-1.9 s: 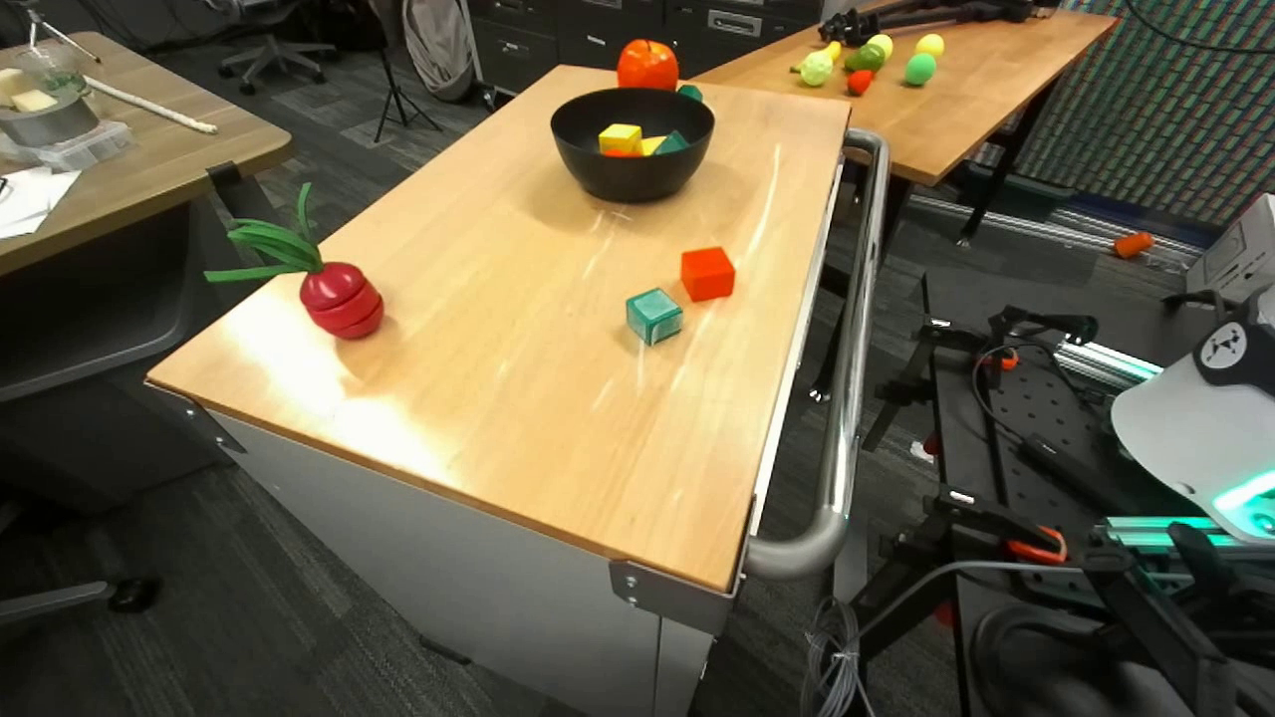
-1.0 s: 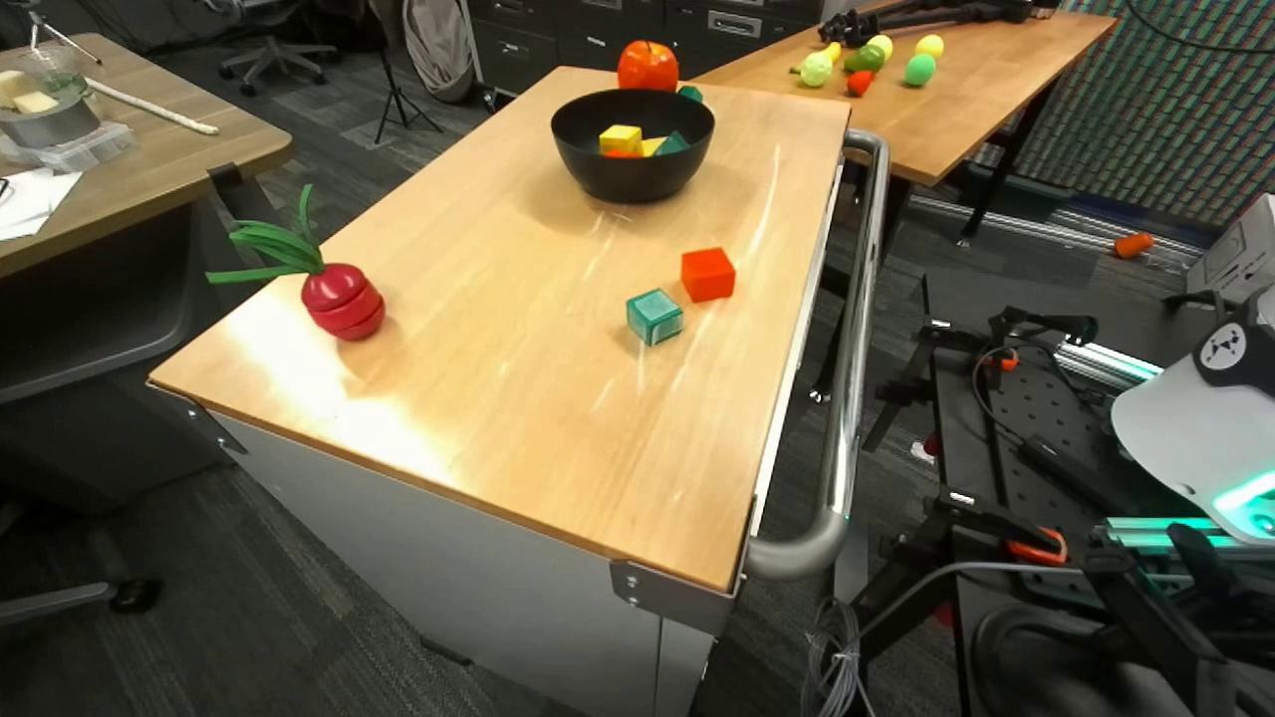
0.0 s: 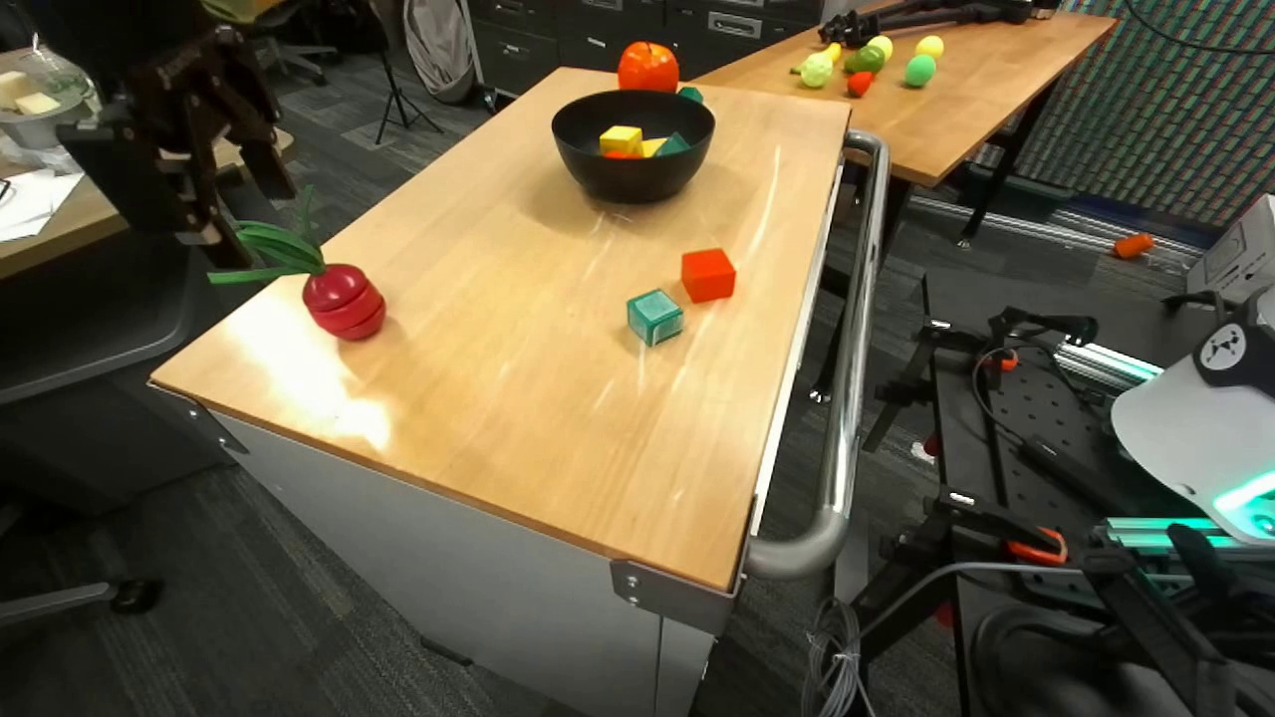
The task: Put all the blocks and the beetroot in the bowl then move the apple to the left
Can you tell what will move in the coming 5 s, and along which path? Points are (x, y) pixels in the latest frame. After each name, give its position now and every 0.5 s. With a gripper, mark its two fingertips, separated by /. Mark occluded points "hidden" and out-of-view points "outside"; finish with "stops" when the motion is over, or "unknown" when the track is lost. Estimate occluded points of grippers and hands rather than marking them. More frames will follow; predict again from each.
toy beetroot with green leaves: (319, 281) (316, 208) (313, 135) (486, 12) (614, 46) (630, 106) (622, 108) stops
gripper: (283, 197)/(241, 263) (303, 236)/(291, 260) (289, 83)/(287, 87) outside outside (623, 73)/(619, 76) outside outside outside (677, 126)/(659, 232) (679, 195)/(678, 293)

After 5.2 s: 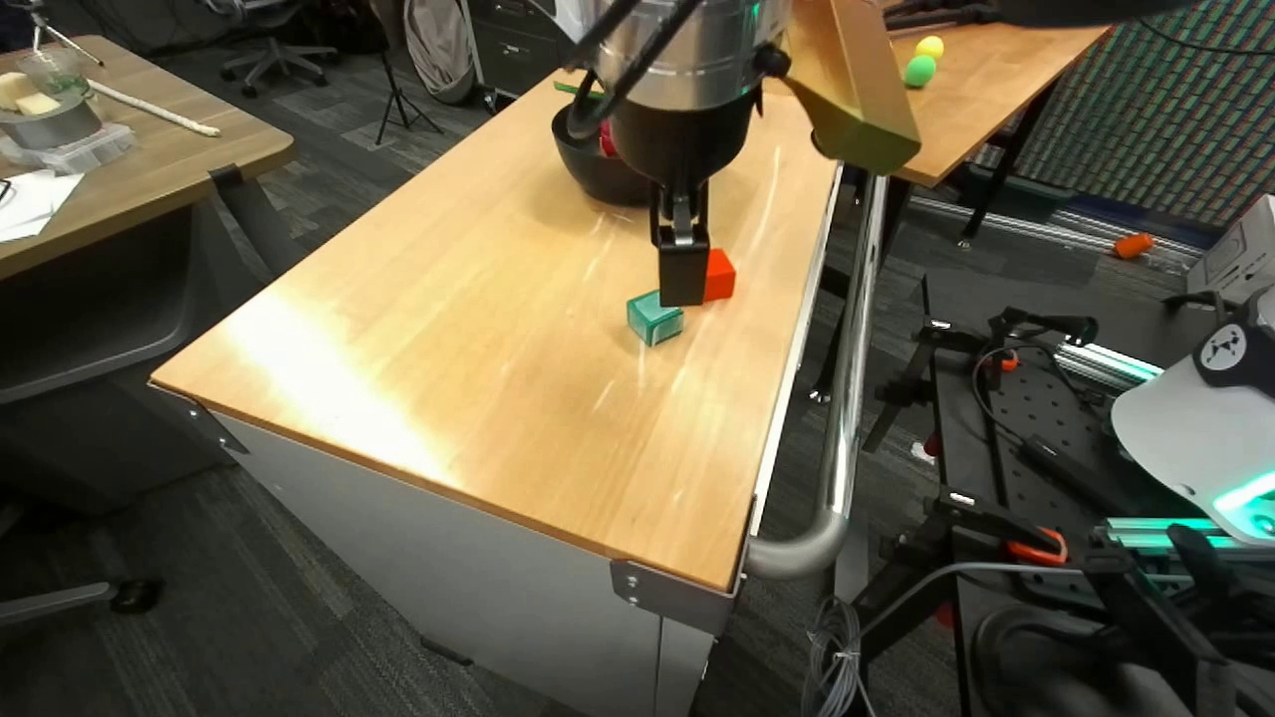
toy beetroot with green leaves: (620, 110) hidden hidden hidden (620, 110) (620, 110) (620, 110) (601, 115) (582, 120) stops
teal cube block: (653, 317) (653, 316) (649, 311) hidden hidden (774, 161) (731, 92) (700, 109) (669, 125) stops
gripper: (666, 196)/(674, 295) (673, 241)/(683, 331) (646, 262)/(659, 332) (633, 282)/(640, 322) (733, 172)/(726, 210) (780, 149)/(757, 181) (744, 85)/(706, 109) (687, 94)/(647, 107) (712, 76)/(648, 86) outside/(703, 27) outside/(693, 49)

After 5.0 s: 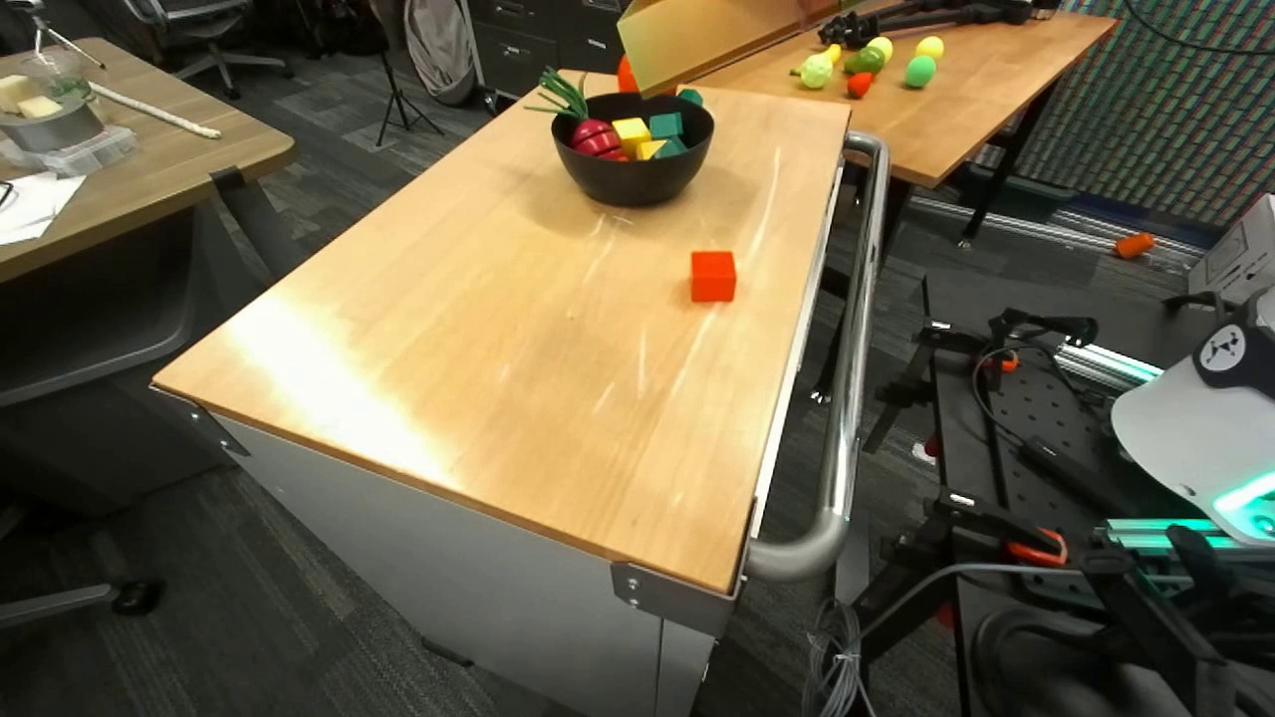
gripper: outside/(693, 49) outside outside outside outside outside outside outside (791, 87)/(799, 175) (757, 191)/(760, 258) (762, 203)/(765, 276)

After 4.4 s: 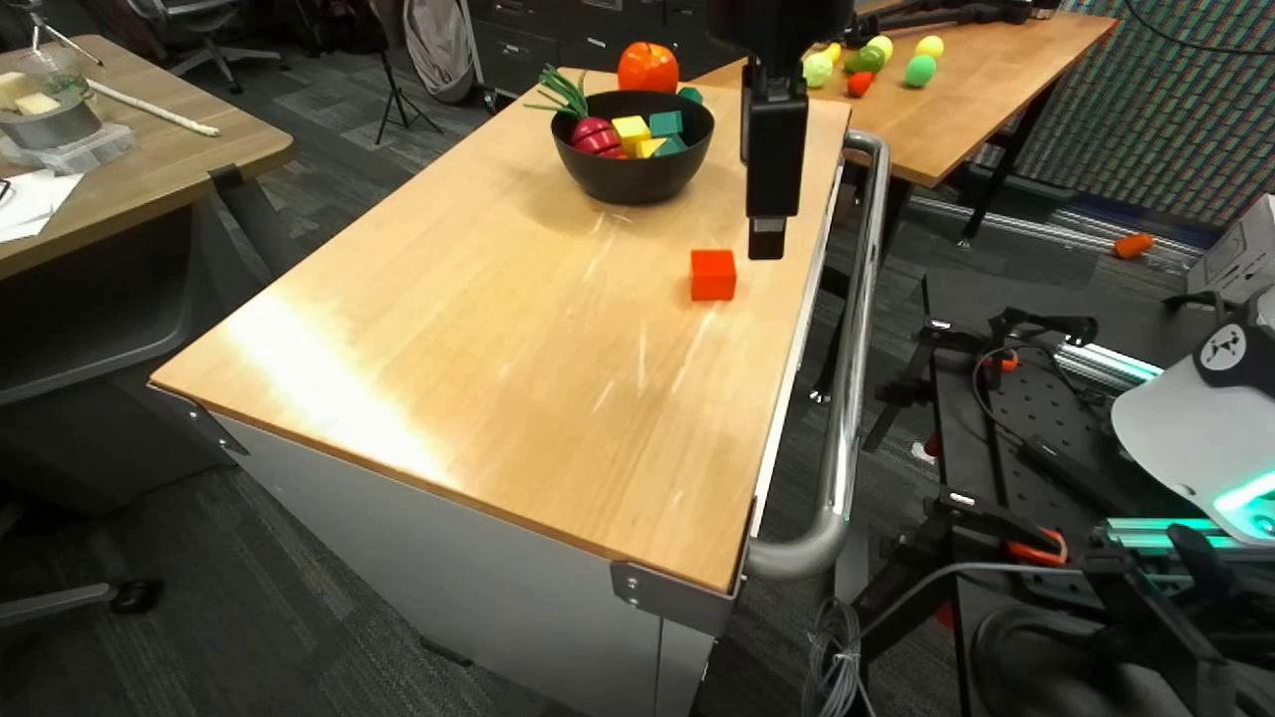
red cube block: (713, 275) (713, 275) (713, 275) (704, 214) (696, 153) (684, 89) (639, 16) (633, 98) (624, 143) stops
gripper: (760, 186)/(765, 254) (763, 198)/(766, 270) (743, 218)/(743, 290) (720, 245)/(715, 305) (713, 262)/(709, 293) (689, 76)/(676, 102) (643, 8)/(623, 33) (641, 102)/(613, 127) outside outside outside

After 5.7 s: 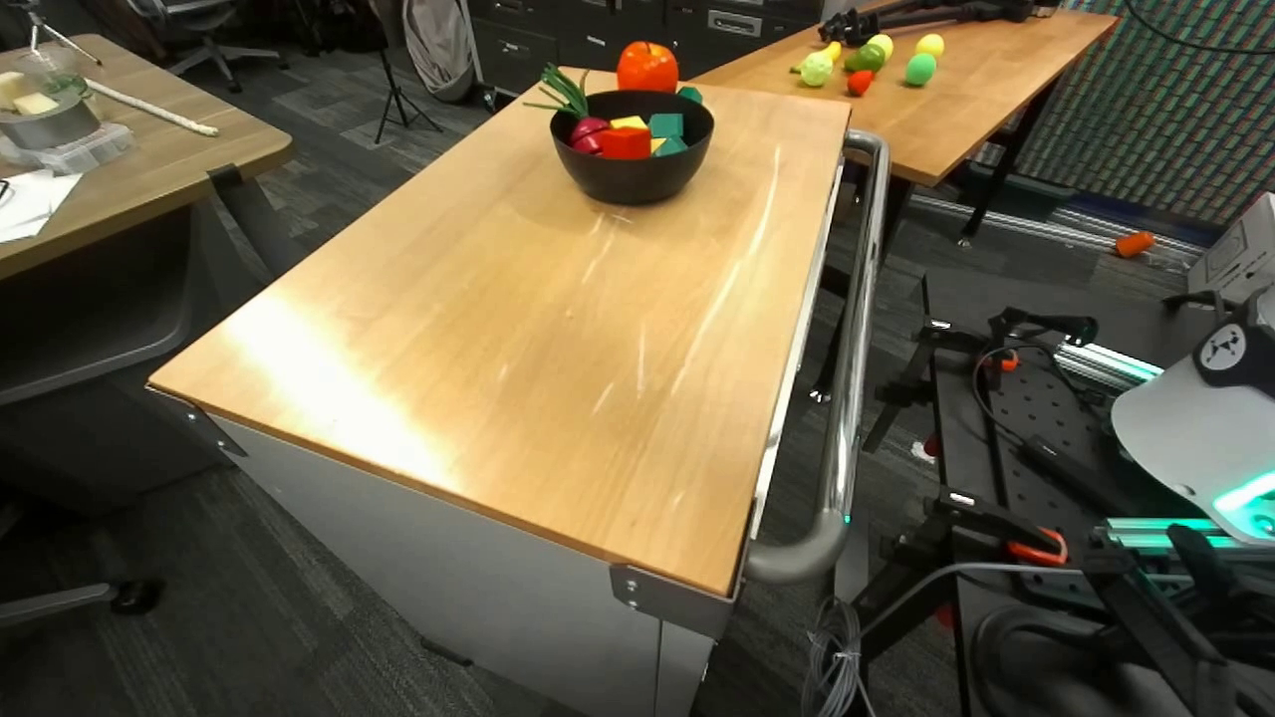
red apple: (647, 70) (647, 70) (649, 69) (648, 67) (607, 64) (634, 64) (634, 70) (635, 76) (627, 78) (616, 77) (625, 45)
gripper: (682, 3)/(614, 14) (683, 18)/(615, 30) (684, 53)/(619, 69) (675, 93)/(636, 103) (655, 89)/(649, 91) outside outside (672, 31)/(607, 24) (657, 75)/(593, 68) (647, 102)/(594, 100) (648, 64)/(591, 64)

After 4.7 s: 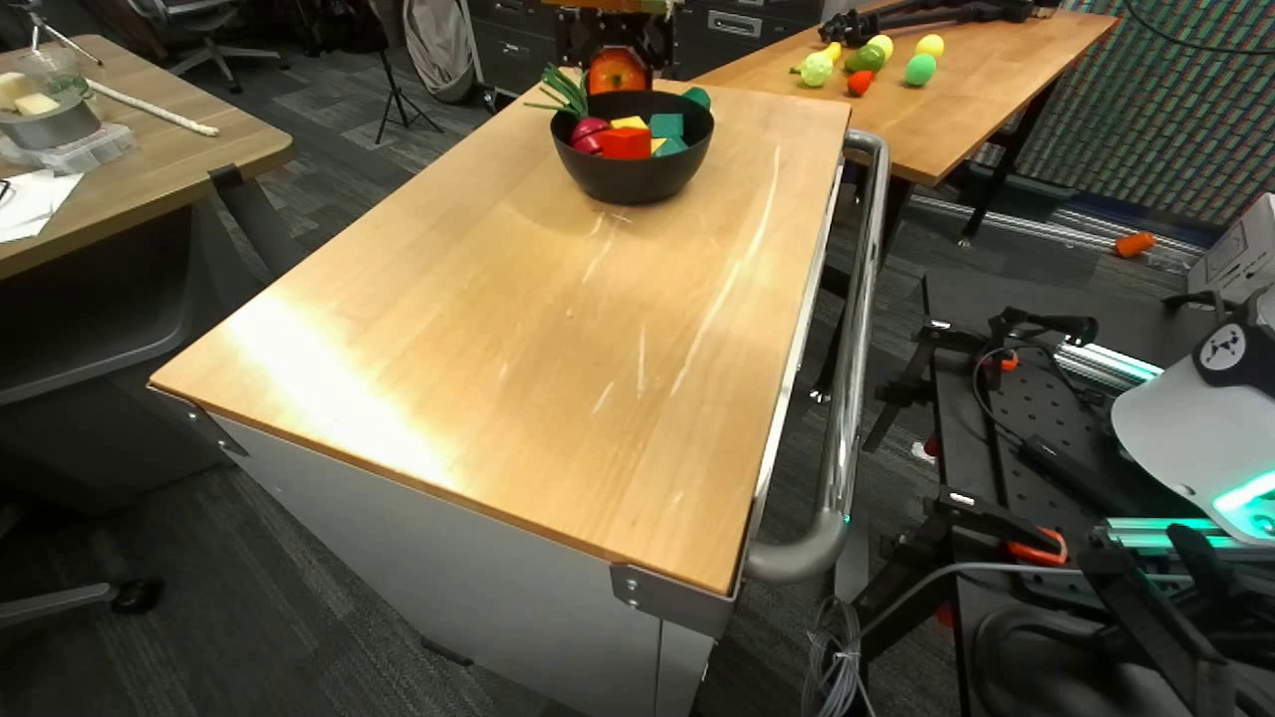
red apple: (616, 76) (634, 19) (641, 0) (609, 50) (556, 134) (503, 218) (491, 275) stops
gripper: (647, 98)/(594, 97) (661, 12)/(600, 14) outside/(619, 2) outside (574, 91)/(496, 136) (529, 212)/(460, 269) (524, 260)/(462, 318) (514, 241)/(440, 308) (510, 49)/(418, 123) outside outside

